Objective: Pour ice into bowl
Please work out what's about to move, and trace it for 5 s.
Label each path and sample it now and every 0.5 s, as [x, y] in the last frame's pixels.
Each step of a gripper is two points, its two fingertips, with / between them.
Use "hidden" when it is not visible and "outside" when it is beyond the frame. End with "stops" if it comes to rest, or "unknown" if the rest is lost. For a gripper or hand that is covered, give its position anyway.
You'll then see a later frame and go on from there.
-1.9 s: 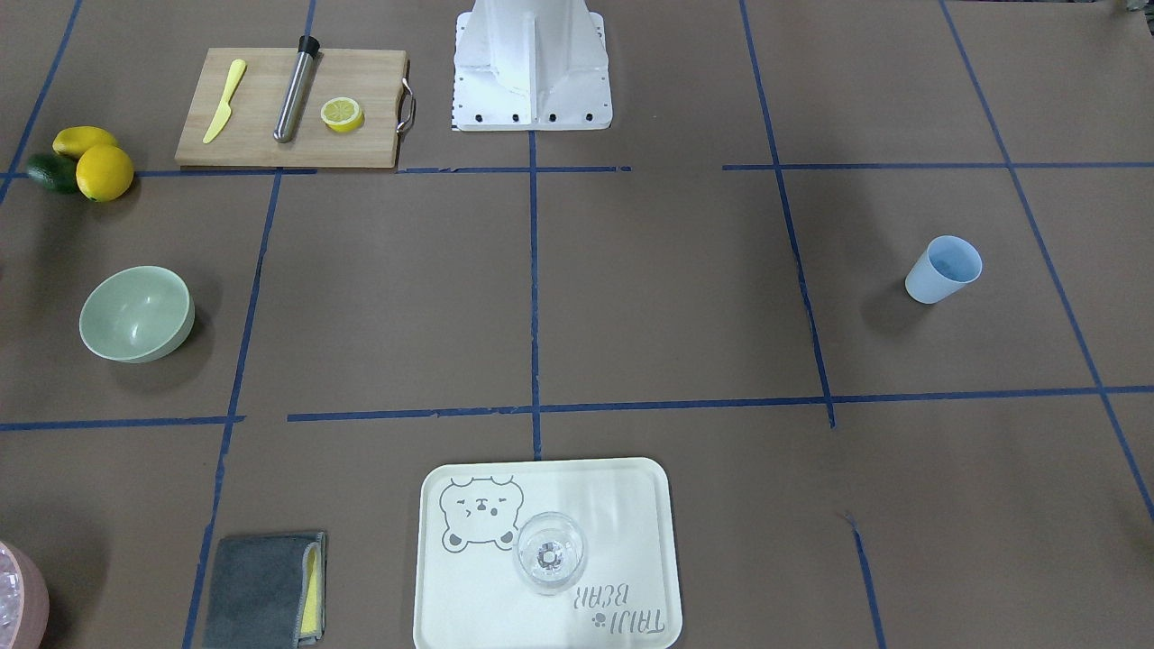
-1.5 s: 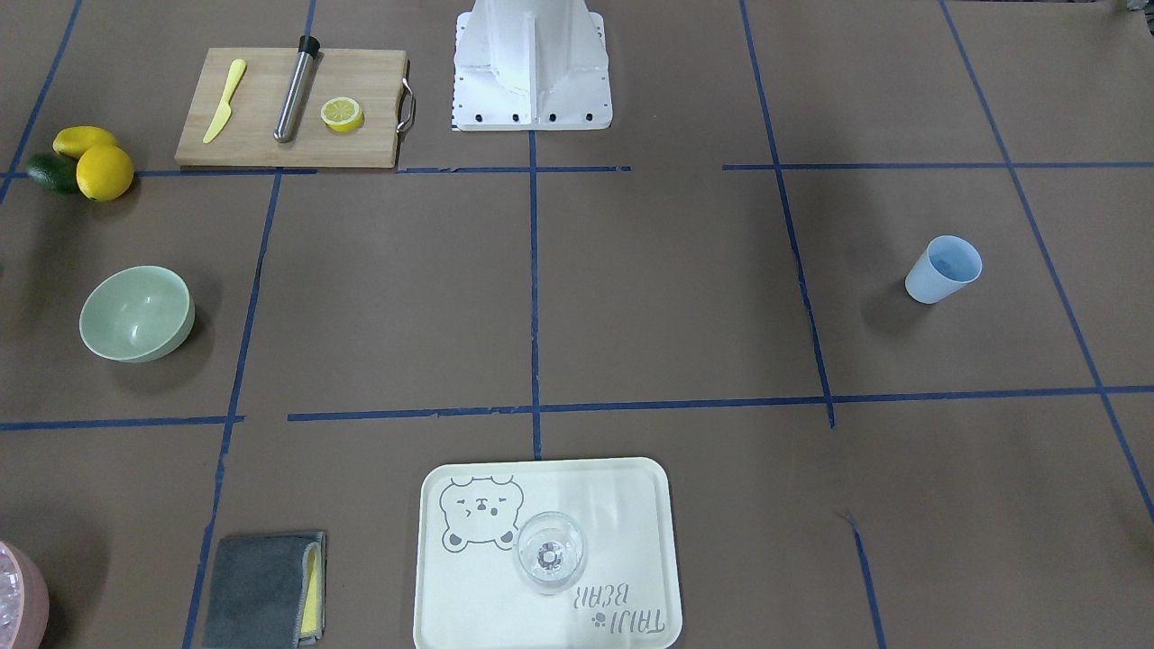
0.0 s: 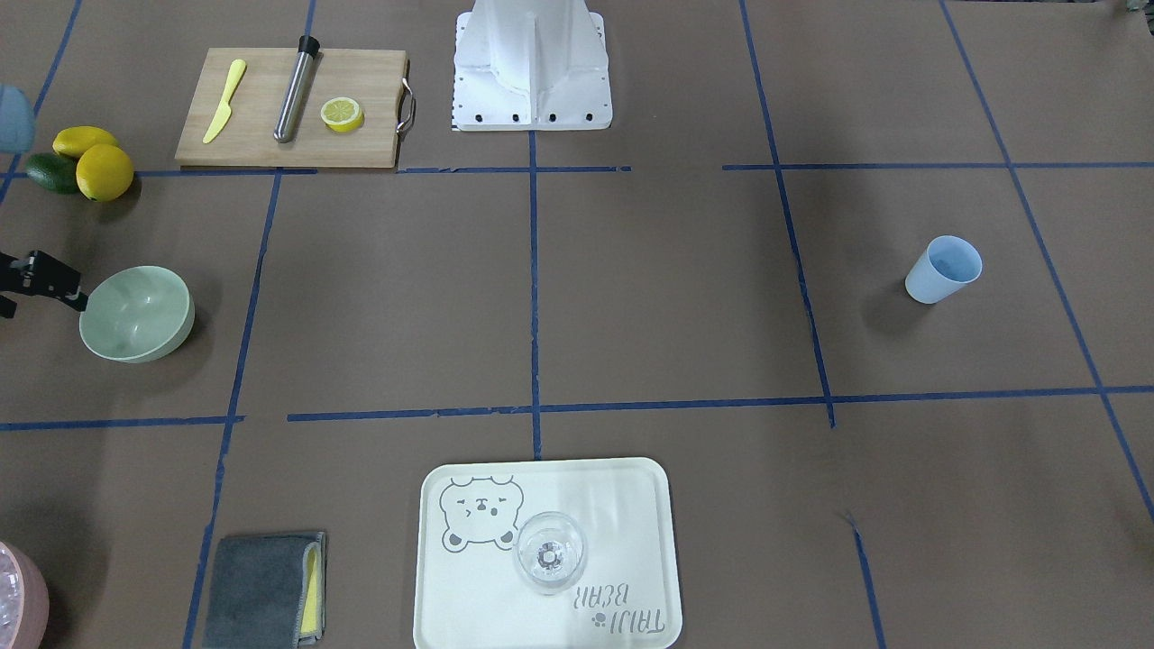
green bowl: [137, 314] [132, 315] [157, 311] [268, 294] [379, 277] [468, 266] [556, 256] [594, 258] stops
robot's left gripper: outside outside outside outside outside outside outside outside outside/[1151, 206] outside/[1103, 214] [1100, 239]/[1034, 218]
robot's right gripper: [82, 304]/[16, 310] [111, 325]/[53, 329] [104, 327]/[93, 328] [168, 307]/[164, 307] [340, 285]/[337, 285] [503, 256]/[500, 256] [548, 250]/[545, 250] [557, 259]/[554, 258] [569, 257]/[550, 254] [525, 243]/[472, 235] [423, 256]/[367, 249]

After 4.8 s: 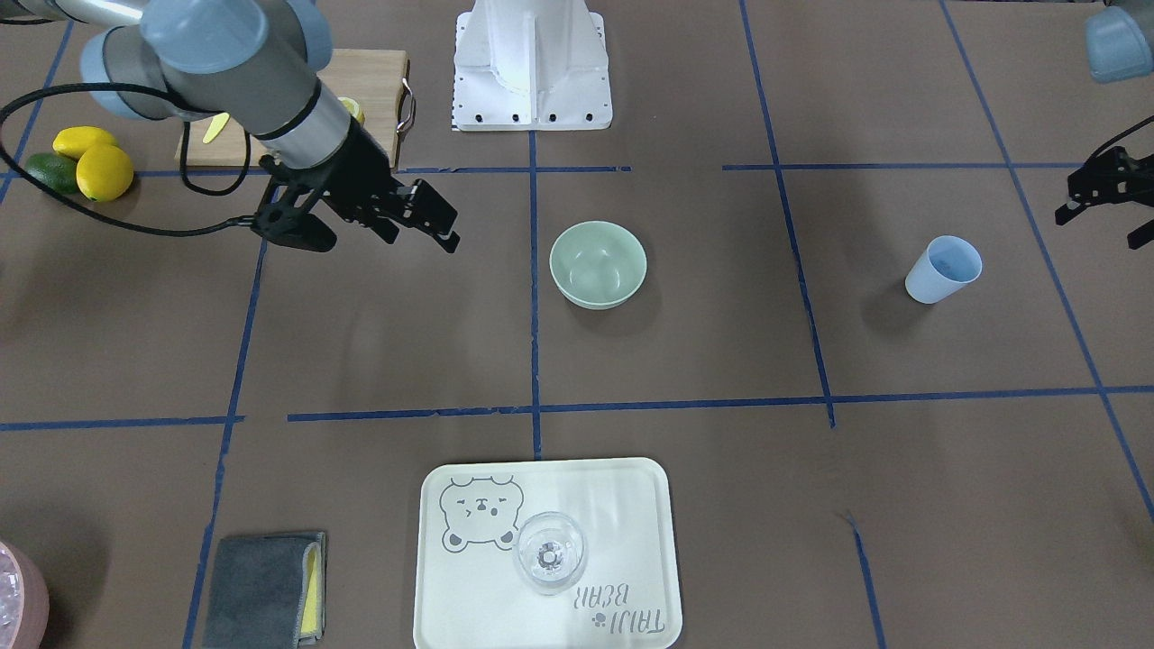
robot's left gripper: [1127, 242]/[1060, 219] [1059, 228]/[996, 212] [1005, 217]/[948, 204] [997, 222]/[937, 212] [978, 226]/[917, 223] [968, 228]/[910, 229] [976, 232]/[919, 236] [970, 245]/[912, 250] [963, 260]/[906, 266] [954, 270]/[898, 276] [952, 273]/[896, 279]
robot's right gripper: [454, 247]/[398, 239] [409, 264]/[352, 257] [400, 269]/[344, 260] [396, 271]/[340, 262] [396, 271]/[341, 262] [397, 269]/[341, 260] stops

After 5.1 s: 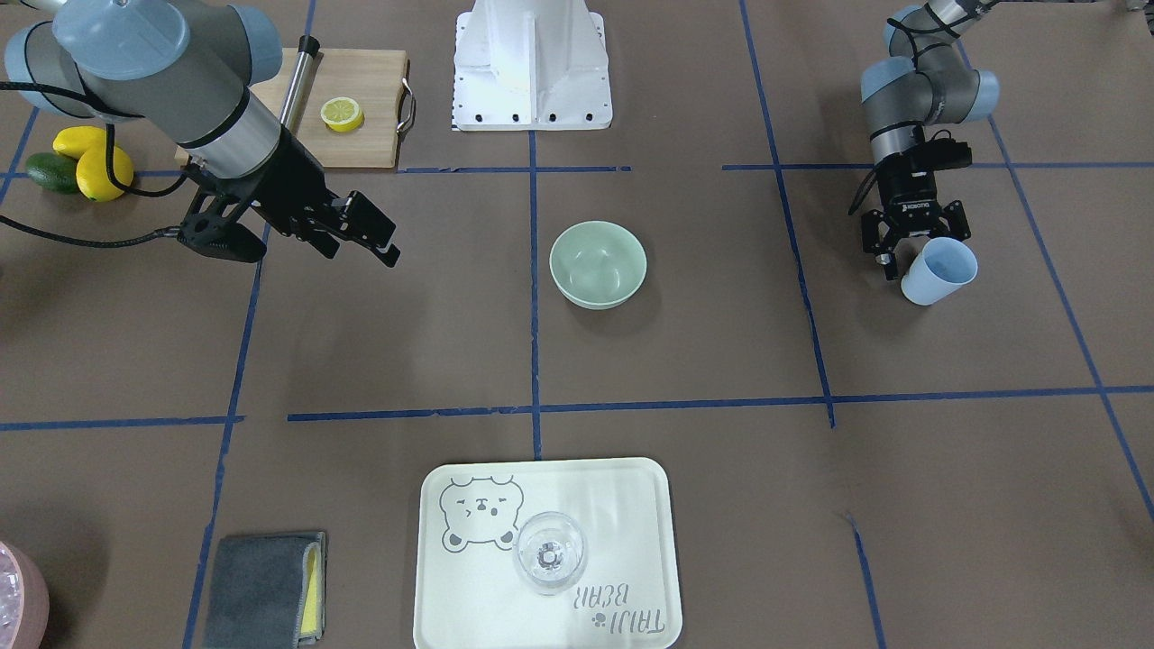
light blue cup: [939, 270] [940, 270] [941, 270] [941, 270] [941, 270] [939, 270] [877, 253] [806, 233] [734, 215] [660, 209] [658, 222]
robot's left gripper: [951, 273]/[895, 280] [958, 277]/[902, 285] [962, 286]/[906, 295] [961, 290]/[907, 299] [955, 299]/[915, 306] [947, 299]/[906, 302] [886, 292]/[841, 288] [835, 281]/[786, 278] [748, 248]/[700, 244] [687, 239]/[650, 242] [677, 243]/[664, 253]
robot's right gripper: [394, 261]/[338, 254] [394, 262]/[338, 254] [394, 262]/[338, 255] [395, 262]/[339, 254] [395, 262]/[339, 254] [395, 260]/[339, 253] [388, 257]/[332, 250] [364, 251]/[309, 243] [337, 255]/[283, 246] [318, 259]/[266, 247] [309, 262]/[257, 248]

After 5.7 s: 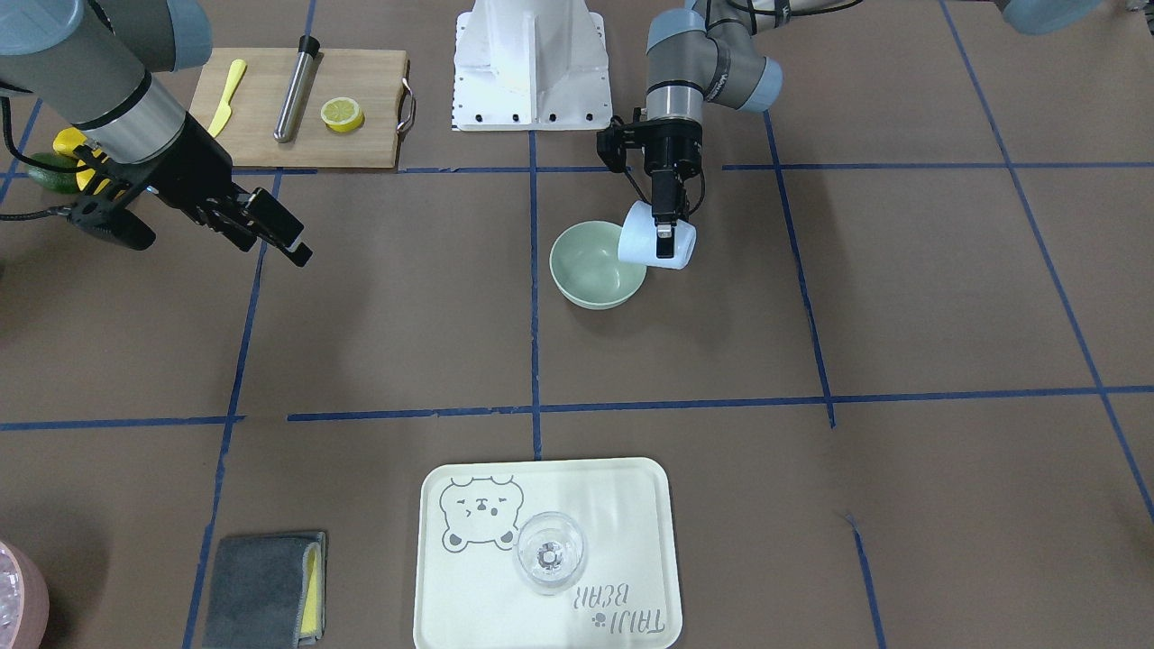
light blue cup: [656, 238] [657, 236] [658, 233] [669, 224] [715, 229] [794, 235] [875, 239] [907, 242] [939, 246] [961, 252] [959, 263]
robot's left gripper: [665, 257]/[674, 267] [664, 260]/[678, 270] [664, 259]/[679, 269] [682, 243]/[674, 257] [744, 258]/[702, 263] [810, 270]/[765, 268] [894, 268]/[850, 270] [949, 266]/[906, 268] [966, 271]/[924, 274] [972, 284]/[930, 288] [972, 298]/[930, 303]
robot's right gripper: [306, 261]/[255, 248] [306, 261]/[254, 247] [304, 262]/[253, 248] [313, 260]/[261, 247] [317, 260]/[265, 247] [321, 260]/[268, 248] [330, 263]/[277, 252] [337, 263]/[283, 252] [343, 263]/[289, 252] stops

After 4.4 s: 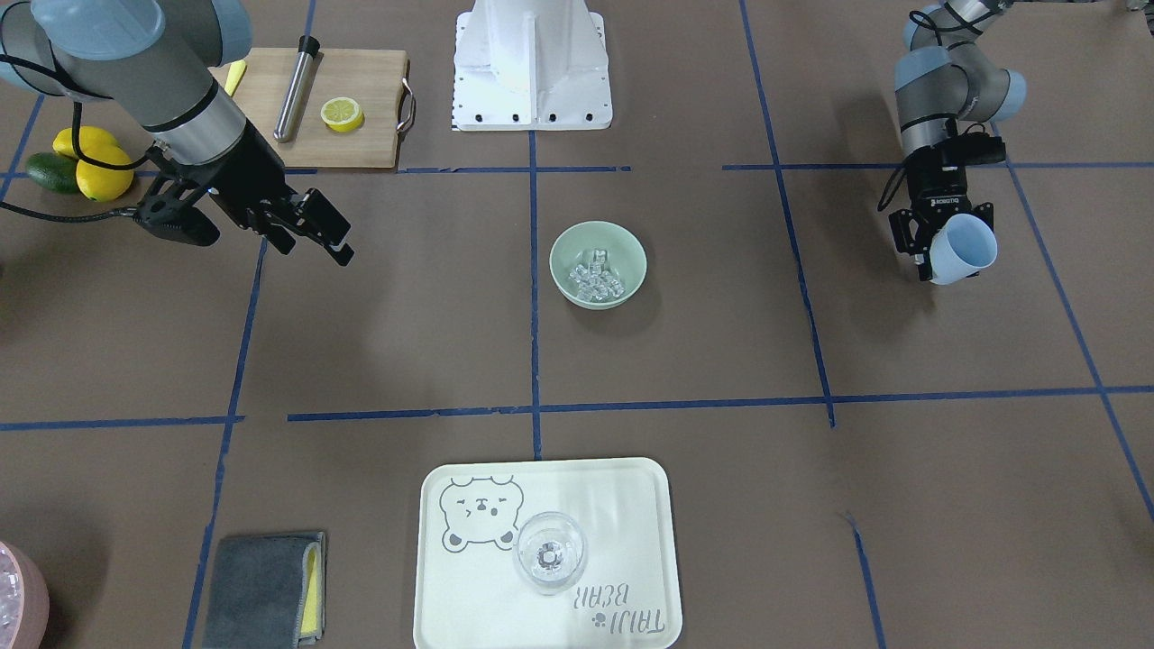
light blue cup: [961, 249] [960, 260] [958, 271] [956, 275] [954, 275] [951, 276] [948, 277] stops
robot's left gripper: [970, 278]/[928, 281] [972, 296]/[929, 301] [969, 300]/[927, 305] [964, 303]/[923, 307] [962, 304]/[920, 308] [964, 301]/[916, 307] [963, 296]/[904, 300] [959, 276]/[899, 276] [949, 258]/[890, 253] [956, 236]/[898, 223] [1018, 226]/[958, 207]
robot's right gripper: [348, 261]/[294, 250] [350, 260]/[296, 250] [352, 259]/[298, 249] [360, 258]/[306, 249] [361, 258]/[307, 249] [362, 257]/[308, 248] [364, 256]/[310, 247] [366, 256]/[312, 247] [370, 255]/[316, 247] [411, 241]/[355, 235] [488, 224]/[431, 217]

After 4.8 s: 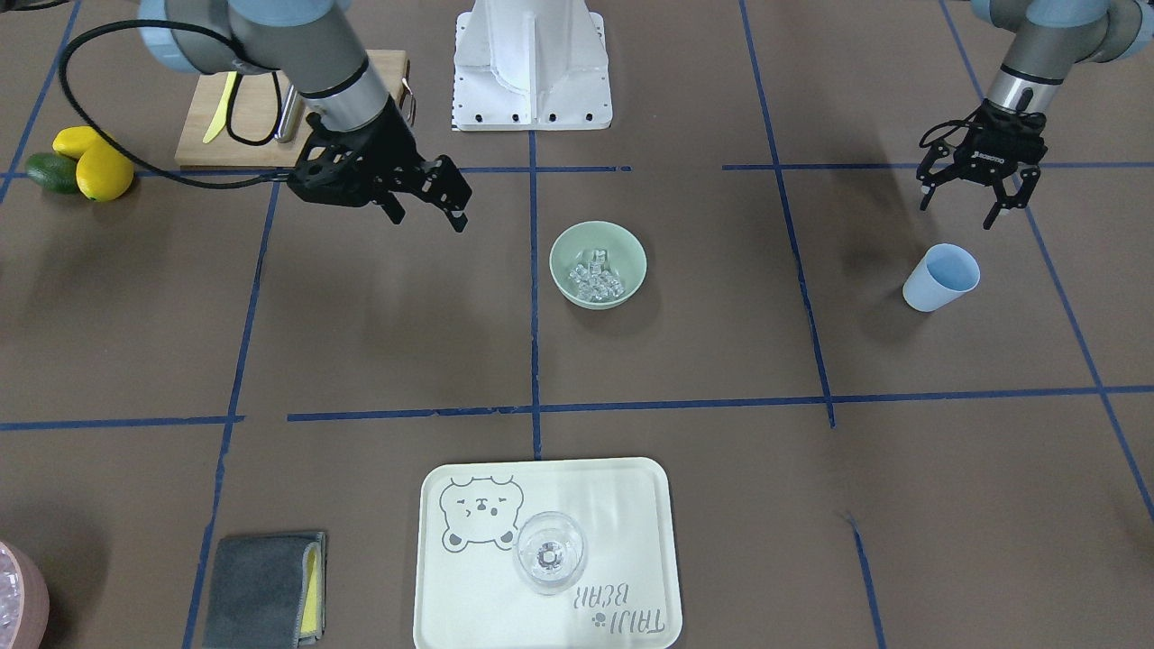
green bowl: [599, 265] [599, 265] [599, 265] [596, 264] [566, 259] [536, 253] [484, 249] [340, 252] [195, 256] [167, 259] [161, 262]
ice cubes: [595, 278] [595, 278] [595, 278] [592, 277] [566, 273] [539, 268] [491, 265] [352, 267] [214, 268] [186, 271] [179, 273]
robot's left gripper: [983, 228]/[924, 210] [1081, 225]/[1017, 204] [1135, 228]/[1069, 210] [1152, 229]/[1083, 214] outside/[1090, 219] stops
robot's right gripper: [460, 228]/[403, 221] [519, 232]/[463, 224] [555, 240]/[499, 232] [578, 255]/[524, 245] [573, 270]/[538, 263] [551, 261]/[548, 261] [441, 244]/[439, 243] [255, 252]/[253, 252] [151, 263]/[149, 264] [128, 263]/[125, 263] [133, 270]/[121, 270]

